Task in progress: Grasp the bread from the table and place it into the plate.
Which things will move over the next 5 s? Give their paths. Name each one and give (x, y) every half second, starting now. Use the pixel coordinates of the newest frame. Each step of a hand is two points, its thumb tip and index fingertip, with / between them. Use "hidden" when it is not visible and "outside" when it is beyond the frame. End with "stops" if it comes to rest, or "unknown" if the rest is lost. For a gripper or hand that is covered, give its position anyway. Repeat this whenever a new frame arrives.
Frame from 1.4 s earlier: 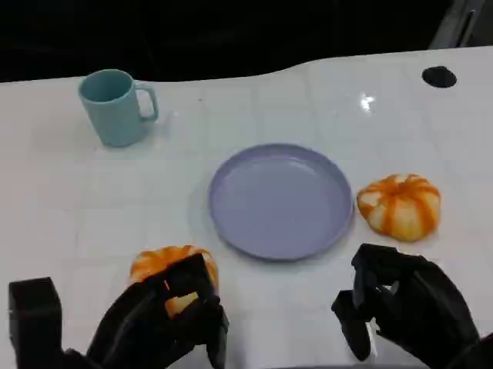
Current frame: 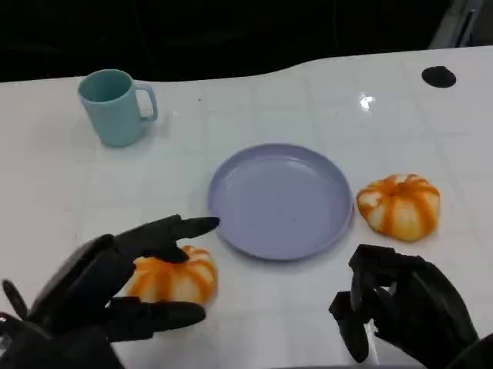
orange striped bread roll: (173, 284) (173, 284) (173, 284) (173, 284) (173, 283) (173, 281) (170, 251) (165, 205) (197, 170) (246, 164) (274, 186)
left black robot hand: (203, 314)/(218, 222) (193, 317)/(208, 235) (183, 321)/(197, 247) (173, 324)/(187, 260) (176, 318)/(188, 260) (180, 311)/(188, 260) (168, 291)/(178, 242) (154, 250)/(170, 206) (184, 214)/(202, 170) (220, 202)/(251, 160) (247, 207)/(281, 173)

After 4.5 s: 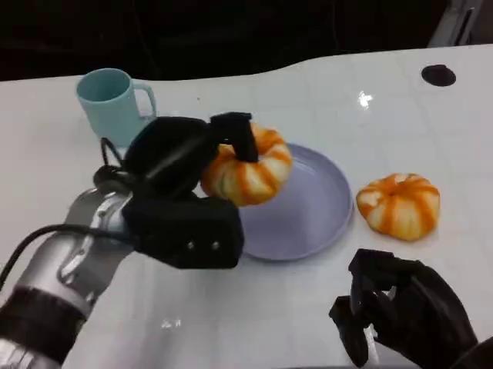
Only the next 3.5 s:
orange striped bread roll: (246, 164) (274, 186) (294, 213) (297, 223) (298, 227) stops
left black robot hand: (220, 202)/(251, 160) (247, 207)/(281, 173) (258, 220)/(293, 169) (258, 227)/(285, 158) (242, 234)/(260, 186) (224, 285)/(226, 244) (221, 345)/(212, 289) (223, 360)/(214, 300)

